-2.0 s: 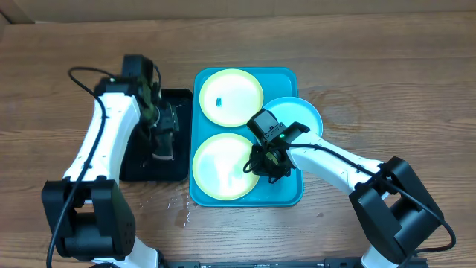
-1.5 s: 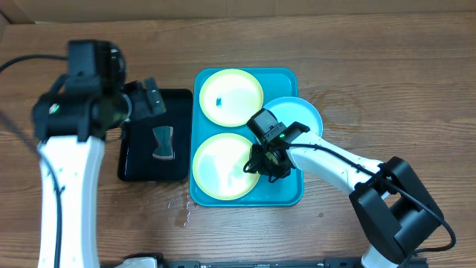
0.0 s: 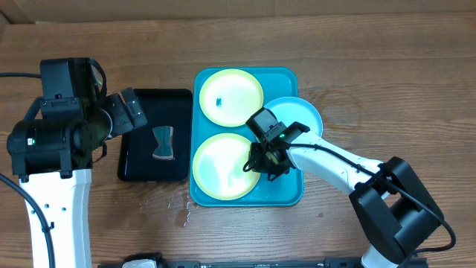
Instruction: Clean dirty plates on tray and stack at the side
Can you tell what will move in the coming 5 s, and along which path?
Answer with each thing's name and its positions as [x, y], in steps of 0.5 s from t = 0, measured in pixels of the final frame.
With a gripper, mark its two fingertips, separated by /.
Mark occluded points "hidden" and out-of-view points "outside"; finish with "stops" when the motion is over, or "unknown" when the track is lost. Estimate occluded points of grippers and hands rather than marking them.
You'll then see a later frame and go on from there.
yellow plate: [226, 166] [226, 166] [225, 162] [225, 165] [224, 165] [214, 151] [204, 138] [191, 127] [169, 122] [150, 115] [141, 108]
robot's right gripper: [255, 166]/[263, 167] [254, 165]/[261, 166] [258, 167]/[260, 167] [258, 166]/[259, 166] [260, 174]/[261, 174] [261, 170]/[261, 170] [257, 161]/[257, 161] [227, 134]/[227, 134] [208, 128]/[209, 128] [185, 110]/[185, 110] [176, 97]/[176, 97]

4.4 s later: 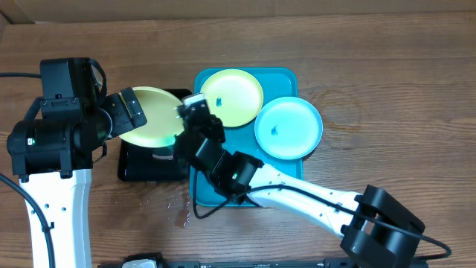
yellow plate: [152, 117] [141, 109] [142, 103] [151, 100] [154, 99] [154, 98] [153, 99] [154, 102] [184, 103] [276, 72] [346, 84]
robot's left gripper: [90, 126]/[134, 107] [90, 126]/[134, 107] [84, 128]/[129, 108] [81, 129]/[126, 109] [81, 130]/[126, 110] [81, 130]/[126, 110] [81, 130]/[126, 110] [83, 128]/[127, 108] stops
robot's right gripper: [190, 114]/[191, 114] [178, 98]/[178, 98] [178, 91]/[178, 91] [179, 86]/[179, 86] [180, 86]/[180, 86] [180, 86]/[180, 86] [180, 86]/[180, 86] [177, 97]/[177, 97] [217, 99]/[217, 99] [313, 81]/[313, 81] [380, 104]/[381, 104]

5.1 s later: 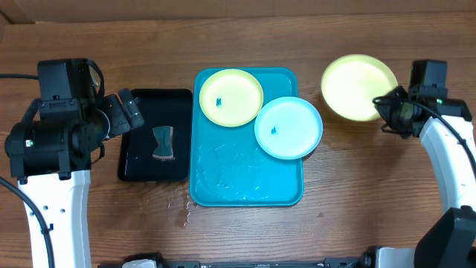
yellow plate: [359, 88] [363, 106] [357, 113] [350, 117] stops
light blue plate: [289, 128] [289, 128] [289, 128] [289, 128] [289, 128] [289, 128] [289, 128] [289, 128] [288, 129] [287, 132] [270, 147]
robot's right gripper: [386, 112]/[386, 113] [386, 131]/[386, 131] [377, 138]/[377, 138] [355, 129]/[367, 140] [330, 116]/[344, 123] [318, 127]/[333, 132] [315, 134]/[326, 138] [316, 134]/[325, 137] [316, 133]/[324, 136] [320, 140]/[320, 140] [304, 154]/[304, 154]

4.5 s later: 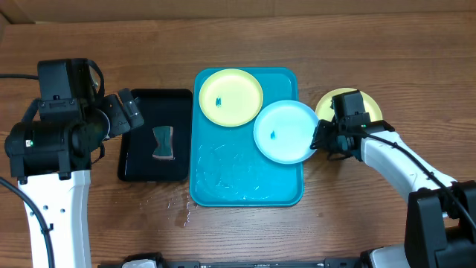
light blue plate: [287, 132] [270, 147] [252, 162] [251, 162] stops
robot's left gripper: [86, 127]/[130, 107] [86, 127]/[130, 107] [86, 127]/[130, 107] [86, 127]/[130, 107] [86, 127]/[130, 107] [86, 127]/[130, 107] [86, 127]/[130, 107] [86, 127]/[130, 107] [86, 127]/[130, 107] [86, 127]/[130, 107] [83, 110]/[127, 90]
robot's right gripper: [320, 140]/[320, 140] [304, 154]/[304, 154] [284, 164]/[287, 164] [281, 149]/[290, 151] [284, 154]/[291, 155] [285, 159]/[285, 159] [281, 159]/[288, 160] [282, 163]/[291, 165] [276, 157]/[289, 158] [280, 167]/[283, 167] [280, 167]/[282, 167]

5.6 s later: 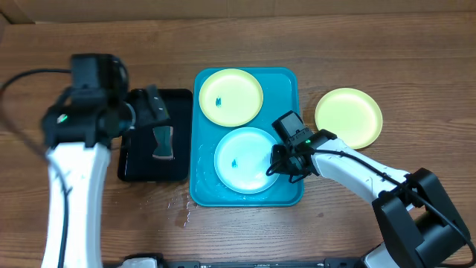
green sponge: [163, 143] [163, 143] [163, 143] [163, 143] [163, 143] [163, 145] [163, 145] [162, 138] [156, 126] [149, 120] [162, 122]
robot's left gripper: [122, 120]/[160, 104] [156, 133]/[162, 130] [158, 140]/[167, 137] [159, 141]/[164, 140] [160, 146]/[166, 144] [161, 147]/[165, 146] [160, 146]/[166, 144] [163, 142]/[163, 142] [157, 125]/[158, 125] [147, 121]/[147, 121] [162, 123]/[162, 123]
robot's right gripper: [280, 166]/[281, 166] [279, 165]/[280, 166] [279, 165]/[280, 165] [279, 165]/[280, 165] [279, 165]/[280, 166] [279, 165]/[280, 166] [279, 165]/[280, 166] [278, 165]/[281, 166] [275, 166]/[276, 166] [274, 164]/[279, 165] [271, 161]/[276, 162]

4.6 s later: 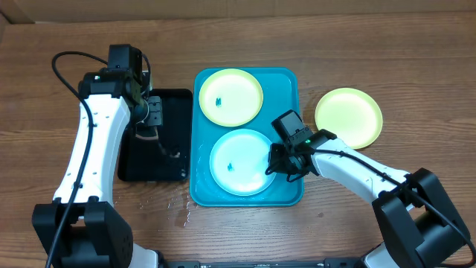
green sponge: [147, 120] [165, 122] [183, 125] [213, 132] [229, 146] [229, 147] [227, 151] [238, 145] [236, 139] [228, 149] [229, 154]
robot's left gripper: [147, 123]/[148, 123] [165, 124]/[166, 124] [186, 128]/[186, 128] [216, 133]/[216, 133] [228, 146]/[228, 146] [228, 148]/[228, 148] [224, 153]/[225, 153] [239, 159]/[239, 159] [240, 138]/[240, 138] [225, 153]/[226, 153] [231, 156]/[231, 156]
robot's right gripper: [276, 165]/[277, 165] [271, 159]/[274, 160] [270, 156]/[279, 158] [271, 158]/[278, 159] [274, 158]/[275, 159] stops

